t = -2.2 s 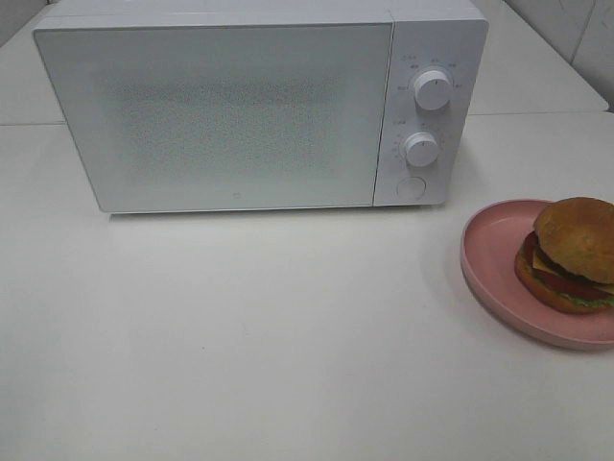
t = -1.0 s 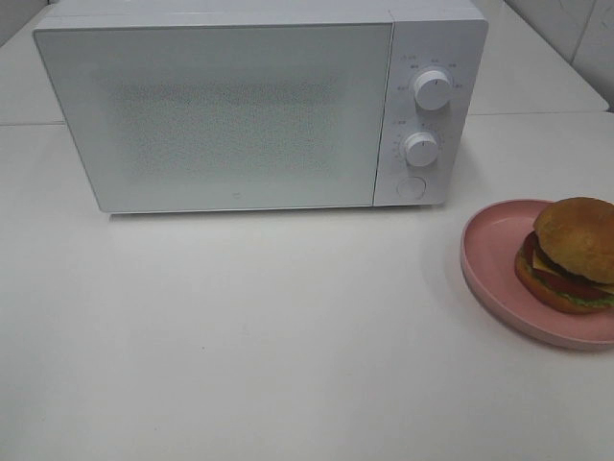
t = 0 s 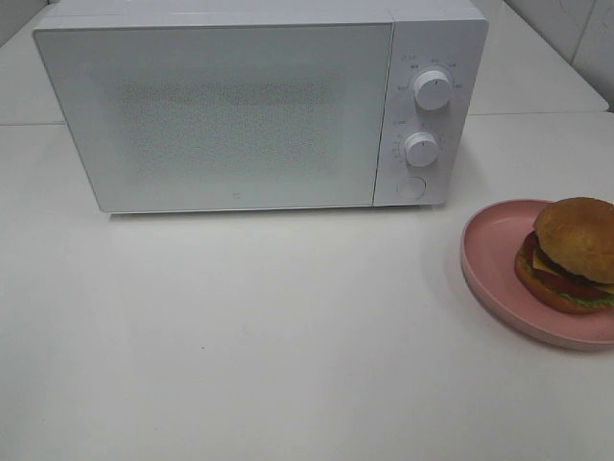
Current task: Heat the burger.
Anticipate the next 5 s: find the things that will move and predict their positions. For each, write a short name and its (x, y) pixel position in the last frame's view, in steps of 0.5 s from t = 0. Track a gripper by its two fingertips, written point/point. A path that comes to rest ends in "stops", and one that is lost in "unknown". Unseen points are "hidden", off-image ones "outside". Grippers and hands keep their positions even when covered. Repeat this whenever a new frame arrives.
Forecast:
black gripper: outside outside outside outside outside (560, 156)/(566, 156) (449, 184)/(455, 184) (382, 191)/(387, 193) (371, 179)/(374, 182) (371, 178)/(373, 183) (384, 184)/(386, 188)

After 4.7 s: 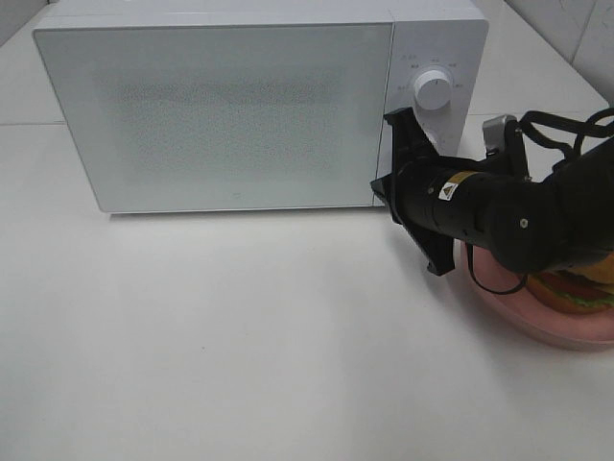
white microwave door: (226, 123) (226, 123) (226, 123) (226, 123) (226, 123) (226, 123) (226, 125) (216, 150) (166, 194) (138, 210) (134, 211)
black gripper: (372, 182)/(374, 187) (395, 185)/(397, 189) (406, 187)/(407, 191) (409, 188)/(411, 193) (407, 186)/(409, 191) (404, 185)/(406, 190) (404, 183)/(406, 188) (402, 182)/(404, 187) (403, 182)/(405, 187) (404, 187)/(406, 191) (399, 182)/(402, 186)

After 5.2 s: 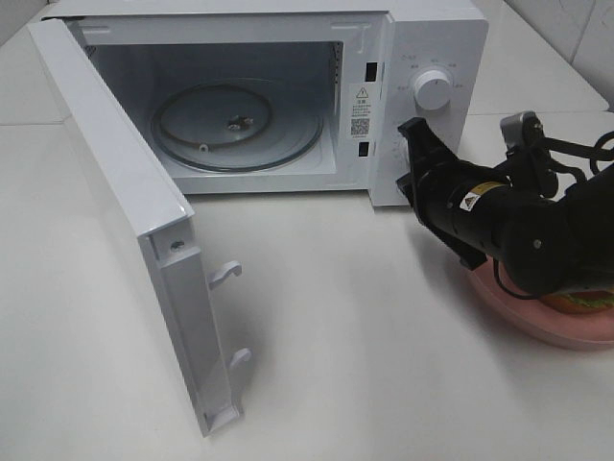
pink plate: (560, 275) (560, 275) (560, 275) (560, 275) (560, 275) (560, 275) (560, 275) (560, 275) (560, 275) (560, 273) (546, 272)
burger: (573, 255) (573, 255) (573, 255) (573, 255) (573, 255) (573, 255) (573, 255) (573, 255) (573, 255) (573, 253) (560, 248)
black gripper: (397, 180)/(400, 183) (374, 201)/(378, 203) (379, 236)/(385, 236) (401, 245)/(420, 244) (406, 273)/(442, 260) (411, 296)/(482, 268) (436, 282)/(506, 259) (437, 288)/(504, 267) (437, 308)/(496, 285) (454, 306)/(485, 290) (456, 305)/(470, 293)

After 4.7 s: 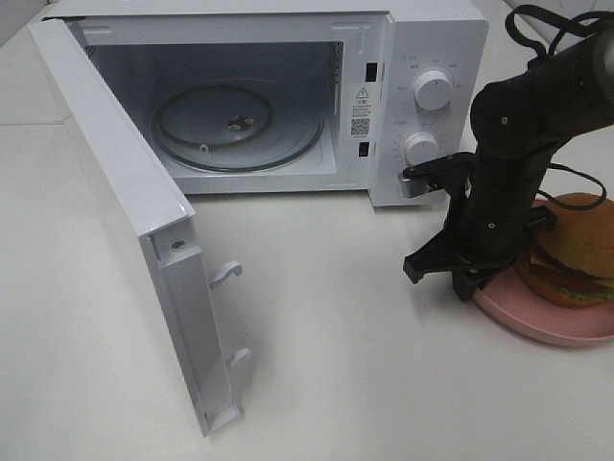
pink plate: (560, 272) (537, 272) (520, 272) (505, 277) (453, 268) (383, 257) (348, 267) (334, 256) (308, 236) (294, 230) (277, 211)
burger: (573, 251) (552, 246) (537, 243) (520, 246) (466, 233) (391, 217) (342, 229) (326, 218) (302, 193) (288, 190) (274, 173)
black gripper: (464, 301)/(479, 289) (451, 307)/(465, 295) (448, 317)/(460, 304) (445, 332)/(455, 319) (435, 334)/(440, 320) (420, 326)/(419, 312) (410, 320)/(404, 308) (402, 310)/(396, 298) (382, 287)/(376, 276) (363, 279)/(358, 268) (344, 258)/(339, 246)

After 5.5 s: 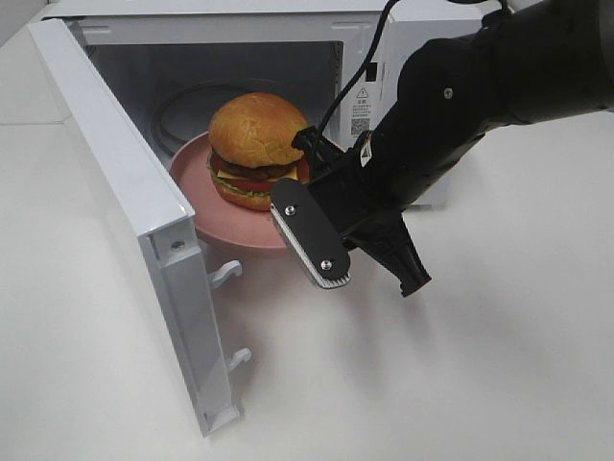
pink plate: (261, 190) (251, 174) (247, 155) (247, 140) (251, 132) (255, 129) stops
burger: (260, 152) (253, 138) (251, 122) (252, 109) (257, 101) (261, 98) stops
black gripper: (324, 232)/(320, 222) (310, 212)/(307, 202) (294, 202)/(293, 186) (277, 193)/(280, 174) (269, 183)/(275, 165) (266, 177)/(273, 161) (264, 180)/(277, 163) (264, 194)/(286, 173) (266, 194)/(290, 184) (275, 176)/(300, 164) (284, 194)/(305, 178)

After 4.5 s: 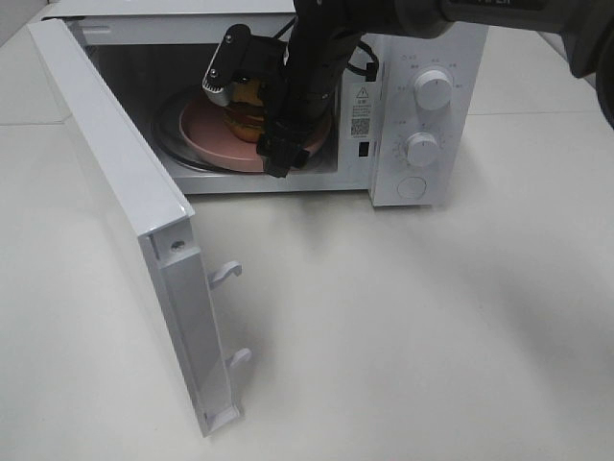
black gripper: (275, 176)/(300, 164) (284, 194)/(305, 178) (286, 215)/(313, 184) (295, 236)/(328, 197) (292, 207)/(336, 172) (316, 171)/(368, 142) (459, 157)/(505, 133) (574, 146)/(612, 125) outside outside outside

